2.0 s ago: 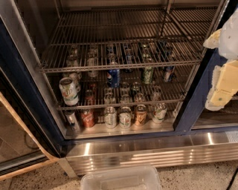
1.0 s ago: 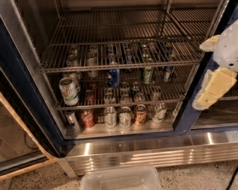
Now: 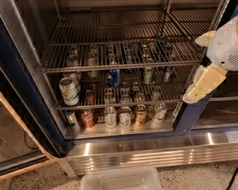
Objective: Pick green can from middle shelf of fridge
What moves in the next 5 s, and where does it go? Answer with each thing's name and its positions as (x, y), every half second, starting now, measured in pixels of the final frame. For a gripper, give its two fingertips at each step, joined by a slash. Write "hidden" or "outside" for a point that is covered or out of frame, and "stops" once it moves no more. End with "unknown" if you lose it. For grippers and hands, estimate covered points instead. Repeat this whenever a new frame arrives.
robot gripper: (186, 100)/(196, 40) (171, 99)/(188, 46) (163, 97)/(182, 49) (152, 101)/(174, 54) (141, 105)/(167, 60) (132, 110)/(161, 67) (127, 117)/(159, 76) (123, 116)/(156, 77) (122, 115)/(155, 81) (124, 112)/(160, 87) (121, 111)/(157, 90)

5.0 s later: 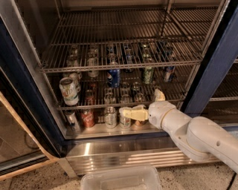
robot gripper: (121, 111)/(157, 90) (121, 109)/(157, 89) (120, 102)/(159, 85) (122, 96)/(162, 81) (124, 89)/(164, 76) (126, 84)/(164, 72) (125, 82)/(163, 70) (128, 77)/(160, 68) (131, 74)/(161, 68) (133, 72)/(162, 67) (135, 71)/(162, 67)

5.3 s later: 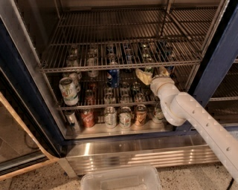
green can: (148, 72) (148, 72) (148, 72) (148, 72) (149, 72) (150, 72) (150, 72) (150, 74) (149, 76) (151, 83) (152, 91)
robot gripper: (137, 71)/(162, 67) (136, 69)/(161, 66) (135, 68)/(161, 65) (137, 68)/(160, 66) (139, 68)/(159, 66) (140, 69)/(159, 66) (142, 69)/(159, 67) (141, 69)/(160, 68) (141, 70)/(160, 69) (142, 74)/(162, 76) (143, 83)/(165, 85)

